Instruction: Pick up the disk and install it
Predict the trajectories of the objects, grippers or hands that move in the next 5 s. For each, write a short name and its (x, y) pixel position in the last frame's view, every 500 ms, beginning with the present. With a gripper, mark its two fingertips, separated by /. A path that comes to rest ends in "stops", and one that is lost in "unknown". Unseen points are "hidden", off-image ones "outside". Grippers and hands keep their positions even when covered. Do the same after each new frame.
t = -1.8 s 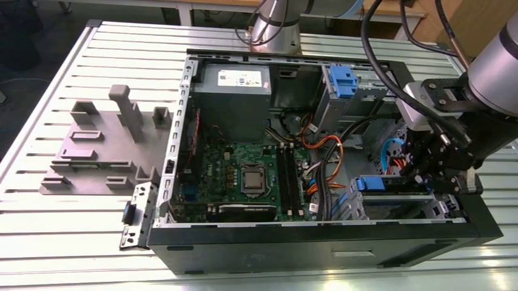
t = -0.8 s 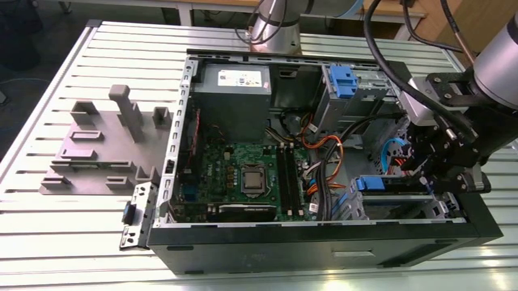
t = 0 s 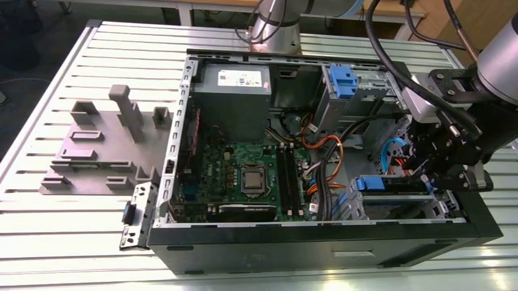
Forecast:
gripper: (410, 168)/(416, 182) (412, 173)/(414, 178) (413, 175)/(413, 175) (413, 175)/(413, 175) (413, 175)/(413, 175) (412, 175)/(412, 175) (409, 175)/(409, 176) (410, 174)/(411, 174) (414, 171)/(414, 171) (416, 168)/(417, 168) (420, 162)/(420, 163)

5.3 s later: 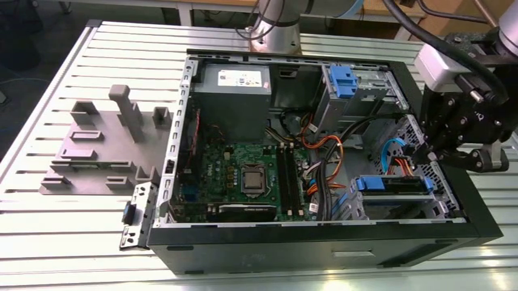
gripper: (421, 160)/(421, 160) (418, 158)/(418, 158) (417, 156)/(417, 156) (415, 152)/(416, 152) (413, 147)/(413, 148) (413, 146)/(413, 146) (415, 143)/(415, 143) (414, 144)/(414, 145) (412, 145)/(413, 147) (410, 142)/(414, 150) (407, 142)/(411, 150)

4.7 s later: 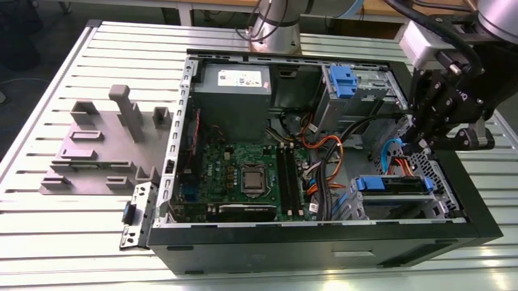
gripper: (409, 142)/(414, 150) (407, 141)/(411, 150) (405, 138)/(409, 147) (404, 137)/(409, 149) (401, 138)/(409, 153) (400, 140)/(407, 156) (400, 147)/(403, 154) (399, 149)/(402, 156) (399, 151)/(403, 160) (399, 154)/(405, 164) (401, 158)/(402, 161)

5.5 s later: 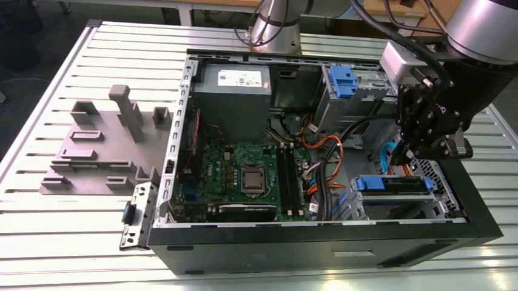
gripper: (400, 158)/(402, 161) (397, 158)/(399, 161) (398, 161)/(400, 164) (399, 165)/(400, 168) (397, 165)/(399, 169) (398, 166)/(399, 170) (398, 169)/(400, 172) (398, 170)/(400, 173) stops

